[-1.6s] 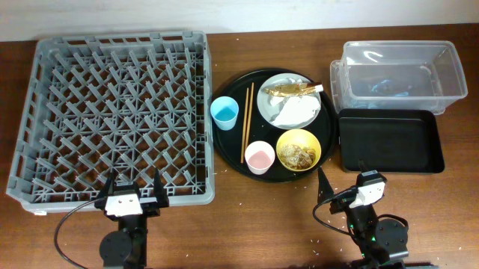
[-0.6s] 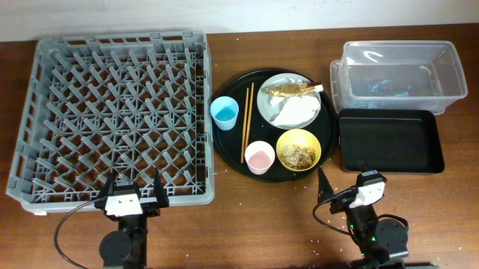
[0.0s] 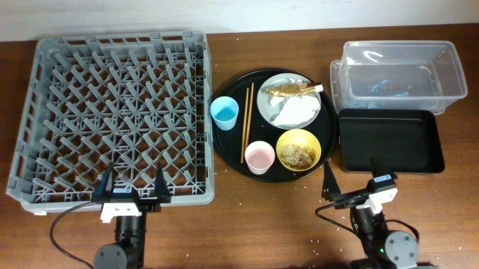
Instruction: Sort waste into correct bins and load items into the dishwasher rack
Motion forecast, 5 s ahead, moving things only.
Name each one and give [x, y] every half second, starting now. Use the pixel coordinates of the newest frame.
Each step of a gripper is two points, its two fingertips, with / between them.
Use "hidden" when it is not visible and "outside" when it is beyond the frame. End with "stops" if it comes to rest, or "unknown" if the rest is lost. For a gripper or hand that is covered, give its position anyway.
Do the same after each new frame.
white crumpled napkin: [295, 110] [295, 110] [295, 110] [295, 110] [303, 112] [355, 80] [378, 70] [373, 78] stops
gold foil wrapper: [293, 90] [293, 90] [293, 90] [293, 90] [293, 96] [294, 100] [296, 100] [295, 101] [315, 97] [353, 88] [391, 84]
robot's left gripper: [113, 164]/[157, 163] [98, 119]/[150, 122] [111, 77]/[157, 79] stops
robot's right gripper: [327, 160]/[367, 150] [327, 134]/[374, 113] [302, 86]/[338, 70] [285, 109]/[308, 100] [296, 112]/[296, 112] [334, 59]/[334, 59] [356, 54]/[388, 66] [290, 74]/[320, 90] [286, 96]/[305, 108] [332, 50]/[332, 50] [377, 50]/[402, 72]

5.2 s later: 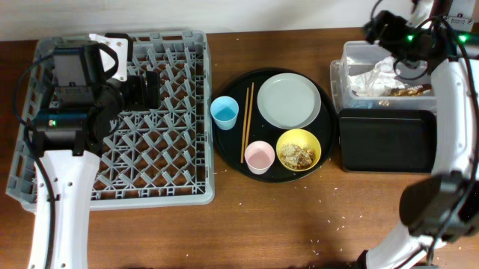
yellow bowl: [299, 149] [299, 149] [299, 149] [312, 139] [326, 129] [364, 120] [375, 118] [354, 121] [333, 124] [319, 131] [309, 141]
food scraps: [297, 156] [297, 156] [297, 156] [311, 145] [326, 134] [369, 132] [379, 146] [381, 144] [383, 141] stops
robot's right gripper: [360, 30]/[389, 48] [240, 94]/[268, 92] [275, 128]/[294, 129] [276, 149]/[281, 150] [304, 128]/[304, 128] [349, 119]/[349, 119] [370, 117]/[370, 117] [395, 117]/[395, 117] [391, 120]/[391, 120] [295, 118]/[295, 118] [287, 144]/[295, 143]

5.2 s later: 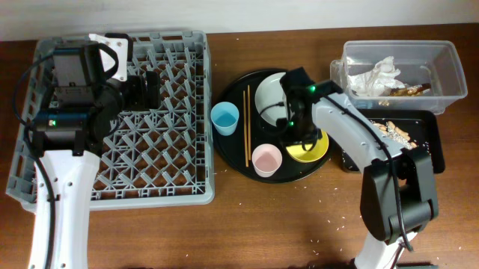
pink cup: [266, 160] [266, 160] [271, 105] [249, 101] [228, 97] [215, 92] [177, 134] [190, 155] stops
blue cup: [225, 118] [225, 118] [225, 118] [225, 118] [225, 118] [225, 118] [225, 118] [225, 118] [225, 118] [227, 120] [233, 90]
robot's left gripper: [115, 77]/[159, 79] [115, 77]/[159, 79] [133, 79]/[174, 83] [219, 99]/[219, 91] [230, 103]/[229, 95] [224, 97]/[222, 91] [164, 127]/[190, 126] [178, 150]/[201, 150] [172, 143]/[203, 143] [149, 116]/[180, 106] [176, 103]/[201, 93]
robot's right gripper: [283, 143]/[296, 142] [274, 157]/[282, 155] [285, 107]/[285, 107] [247, 93]/[247, 93] [232, 97]/[232, 97] [228, 99]/[236, 98] [270, 99]/[286, 102] [271, 99]/[287, 103] [256, 104]/[274, 104] [234, 119]/[246, 119] [248, 84]/[248, 84]

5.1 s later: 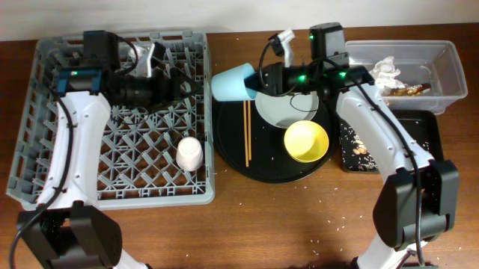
blue cup: [234, 83] [205, 79] [202, 84] [193, 92] [184, 100] [185, 113] [183, 116] [184, 116] [188, 116] stops
robot's left gripper: [182, 97]/[202, 87] [208, 92]/[212, 86] [205, 89]/[208, 85] [196, 86]/[201, 82] [169, 91]/[193, 92] [176, 116]/[198, 116] [172, 115]/[194, 115] [170, 121]/[200, 121] [166, 69]/[205, 67] [202, 84]/[237, 87] [280, 122]/[301, 127]
robot's right gripper: [244, 84]/[244, 84] [213, 76]/[213, 76] [213, 84]/[213, 84] [229, 77]/[233, 77] [268, 103]/[285, 108] [270, 105]/[288, 110] [268, 108]/[286, 112] [267, 108]/[285, 112] [272, 102]/[289, 105] [352, 104]/[384, 115] [359, 104]/[398, 118]

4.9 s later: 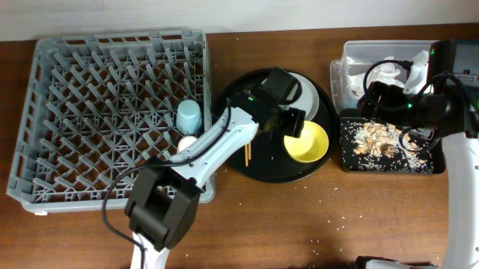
yellow bowl: [306, 141] [306, 141] [290, 134] [200, 70] [168, 48] [175, 53] [183, 58] [190, 75] stops
robot's left gripper: [278, 118]/[302, 123] [283, 133]/[288, 134] [273, 130]/[273, 130] [146, 37]/[146, 37] [156, 51]/[156, 51] [161, 53]/[161, 53] [170, 55]/[178, 54] [206, 37]/[234, 48] [258, 96]/[276, 96] [256, 105]/[267, 104] [262, 103]/[262, 103]

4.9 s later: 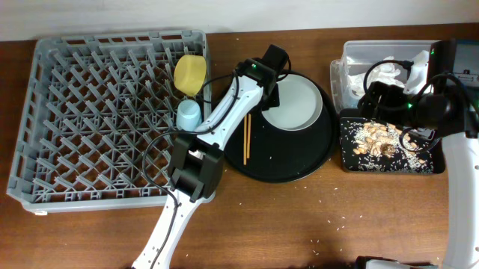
grey plate: [290, 102] [271, 81] hidden [140, 49] [150, 60] stops
wooden chopstick: [249, 121] [249, 121] [249, 121] [249, 121] [249, 121] [249, 121] [249, 121] [249, 121] [255, 122] [206, 106] [176, 124]
robot's left gripper: [262, 104]/[262, 104] [244, 76]/[244, 76] [102, 25]/[102, 25] [124, 42]/[124, 42] [130, 48]/[148, 52] [216, 62]/[237, 66] [249, 103]/[262, 104] [248, 108]/[260, 108] [258, 110]/[259, 110] [215, 85]/[215, 85] [146, 108]/[146, 108]

